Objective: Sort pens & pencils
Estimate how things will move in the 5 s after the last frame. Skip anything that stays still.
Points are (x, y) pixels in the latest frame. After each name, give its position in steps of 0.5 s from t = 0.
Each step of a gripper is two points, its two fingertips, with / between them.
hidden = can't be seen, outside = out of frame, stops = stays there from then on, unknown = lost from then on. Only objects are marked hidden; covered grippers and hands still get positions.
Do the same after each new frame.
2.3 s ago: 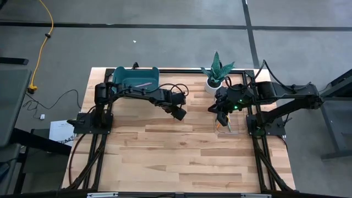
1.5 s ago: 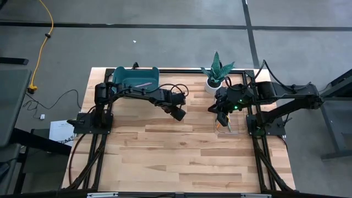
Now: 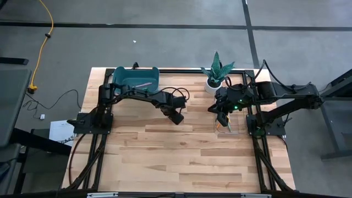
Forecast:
robot's left gripper: (169, 114)/(172, 116) (170, 115)/(171, 115) (174, 111)/(174, 112) (171, 99)/(171, 100) (167, 96)/(167, 97) (153, 84)/(154, 85) (143, 80)/(143, 80) (133, 81)/(133, 82) (130, 78)/(130, 79) (132, 78)/(132, 79) (137, 79)/(137, 84)
robot's right gripper: (208, 111)/(208, 110) (208, 111)/(208, 110) (208, 111)/(208, 110) (208, 111)/(208, 110) (208, 110)/(208, 110) (207, 110)/(207, 109) (204, 106)/(204, 105) (199, 102)/(199, 102) (196, 103)/(196, 102) (191, 106)/(192, 106) (191, 106)/(191, 105)

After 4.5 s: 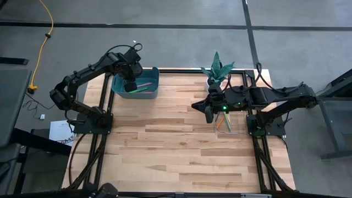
robot's left gripper: (132, 78)/(132, 79) (137, 79)/(137, 84) (144, 84)/(144, 90) (147, 93)/(147, 99) (141, 98)/(141, 104) (136, 101)/(136, 107) (140, 106)/(140, 112) (141, 112)/(140, 117) (142, 117)/(140, 123) stops
robot's right gripper: (191, 106)/(192, 106) (191, 106)/(191, 105) (190, 103)/(190, 102) (188, 104)/(188, 103) (188, 104)/(188, 104) (188, 104)/(188, 104) (188, 105)/(188, 105) (188, 106)/(188, 106) (188, 110)/(189, 110) (206, 110)/(206, 109) (241, 115)/(240, 114)

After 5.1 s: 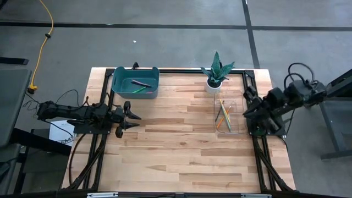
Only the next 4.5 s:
robot's right gripper: (242, 116)/(241, 115) (243, 124)/(242, 123) (244, 125)/(243, 124) (233, 120)/(233, 119) (227, 116)/(227, 115) (222, 116)/(222, 115) (219, 109)/(219, 108) stops

